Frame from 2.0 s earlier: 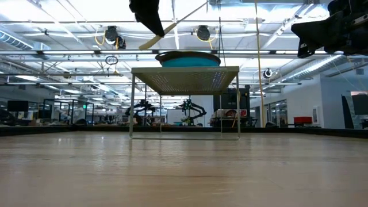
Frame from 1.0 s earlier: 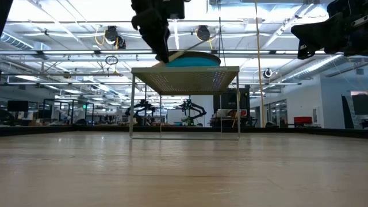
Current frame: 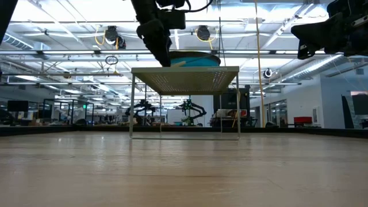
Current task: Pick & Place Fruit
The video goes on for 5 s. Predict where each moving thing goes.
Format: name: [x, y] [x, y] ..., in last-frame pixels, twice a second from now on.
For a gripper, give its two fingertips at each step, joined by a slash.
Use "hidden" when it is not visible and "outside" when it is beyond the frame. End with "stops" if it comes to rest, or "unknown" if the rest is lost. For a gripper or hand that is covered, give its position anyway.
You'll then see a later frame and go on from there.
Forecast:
robot's left gripper: [170, 70]/[169, 69] [170, 70]/[169, 70] [170, 70]/[169, 70] [168, 71]/[168, 71] [170, 71]/[168, 70] [170, 69]/[169, 69] [150, 49]/[150, 47] [120, 53]/[121, 51] [112, 49]/[112, 49] [103, 41]/[103, 41] [100, 67]/[100, 67]
robot's right gripper: [292, 30]/[292, 30] [292, 30]/[292, 30] [292, 30]/[292, 30] [292, 30]/[292, 30] [292, 30]/[292, 30] [292, 30]/[292, 30] [292, 30]/[292, 30] [292, 34]/[292, 34] [292, 34]/[292, 34] [292, 37]/[292, 37] [292, 38]/[292, 38]

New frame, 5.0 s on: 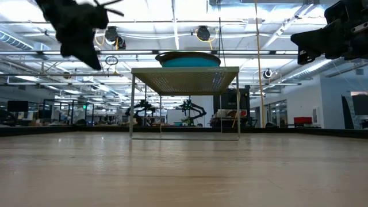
perforated metal rack: [185, 100] [185, 100] [185, 100] [185, 100] [185, 100] [190, 100] [194, 100] stops
robot's left gripper: [100, 67]/[100, 67] [115, 90]/[115, 90] [129, 91]/[129, 91] [140, 91]/[140, 91] [143, 85]/[143, 85] [145, 81]/[145, 81] [145, 80]/[145, 80] [119, 80]/[119, 80] [113, 45]/[113, 45] [103, 15]/[103, 15] [95, 21]/[95, 21]

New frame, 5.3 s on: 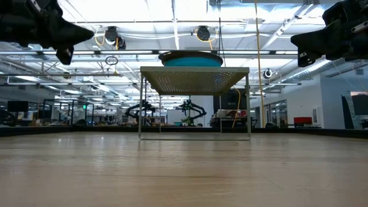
robot's left gripper: [93, 32]/[93, 32] [93, 50]/[93, 50] [94, 62]/[94, 62] stops

